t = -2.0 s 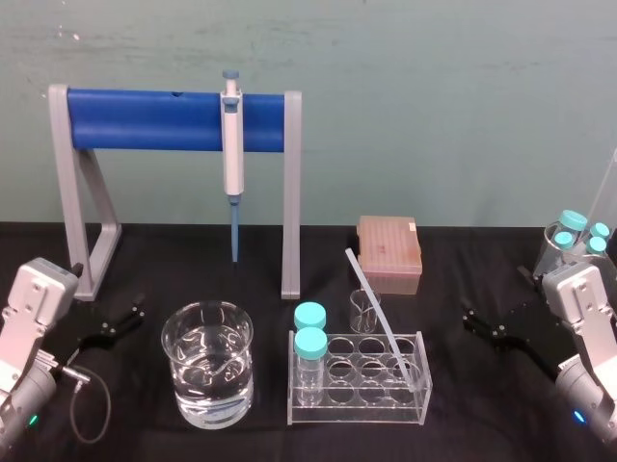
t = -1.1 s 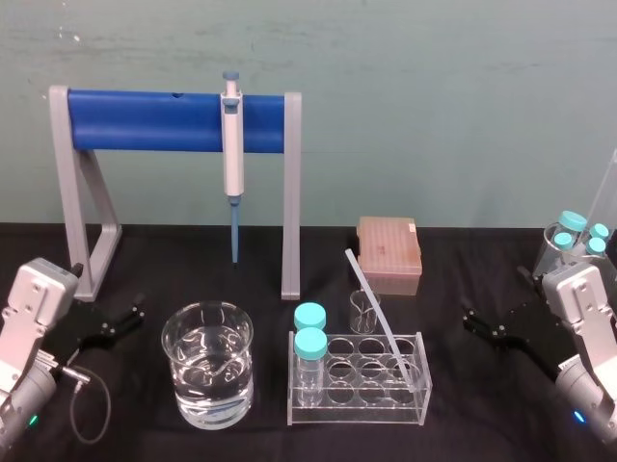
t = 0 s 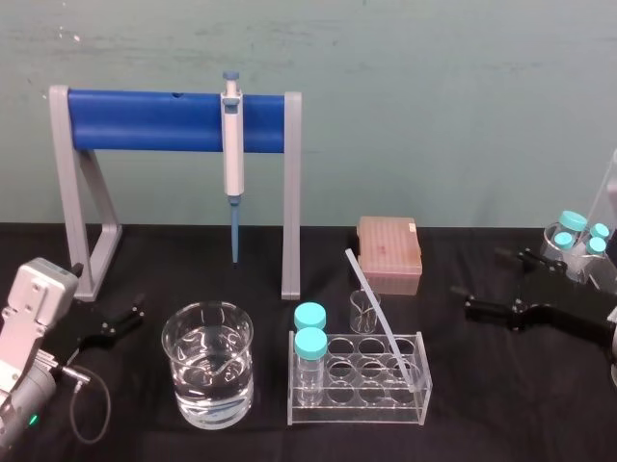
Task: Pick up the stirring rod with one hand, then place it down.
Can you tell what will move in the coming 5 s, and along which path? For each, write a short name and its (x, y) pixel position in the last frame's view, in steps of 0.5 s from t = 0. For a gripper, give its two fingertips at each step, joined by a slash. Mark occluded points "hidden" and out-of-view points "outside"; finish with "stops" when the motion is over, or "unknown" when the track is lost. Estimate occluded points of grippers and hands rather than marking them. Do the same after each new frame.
translucent white stirring rod: (383, 319) (383, 319) (383, 319) (383, 319) (383, 319) (383, 319) (384, 319) (391, 314) (402, 293) (421, 254) (429, 237)
robot's right gripper: (452, 289)/(493, 255) (423, 312)/(451, 276) (382, 310)/(406, 273) (354, 313)/(378, 277) (342, 313)/(366, 281) (349, 305)/(362, 288) (360, 301)/(362, 298) (369, 298)/(371, 295) (384, 272)/(387, 269) (406, 225)/(409, 222) (417, 210)/(420, 207)

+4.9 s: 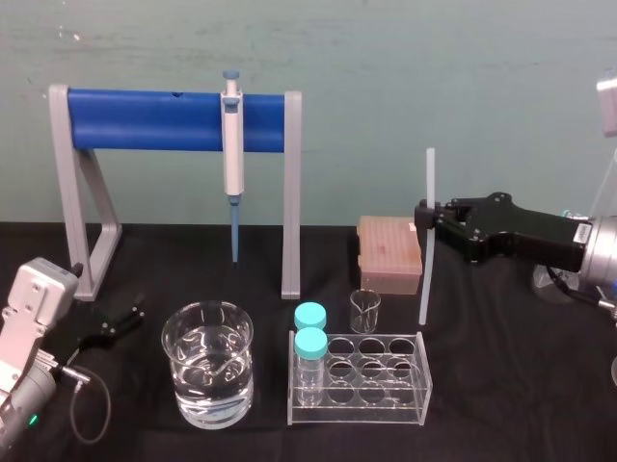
translucent white stirring rod: (429, 237) (430, 236) (432, 235) (432, 235) (432, 235) (431, 235) (430, 235) (424, 243) (416, 263) (415, 266) (409, 278)
robot's right gripper: (415, 212)/(418, 209) (418, 209)/(421, 205) (417, 210)/(420, 207) (417, 210)/(420, 207) (417, 210)/(420, 207) (417, 210)/(420, 207) (417, 210)/(420, 207) (410, 218)/(413, 215) (403, 239)/(406, 236) (402, 241)/(405, 239) (395, 254)/(398, 252)

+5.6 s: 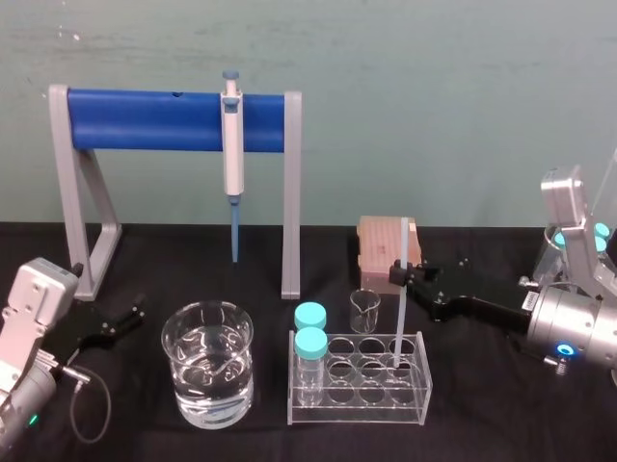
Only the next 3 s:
translucent white stirring rod: (402, 293) (401, 303) (399, 312) (393, 315) (397, 314) (401, 317) (401, 317)
robot's right gripper: (390, 271)/(392, 268) (387, 288)/(390, 284) (386, 292)/(391, 286) (378, 295)/(396, 276) (375, 300)/(405, 268) (424, 271)/(466, 242) (441, 283)/(493, 262)

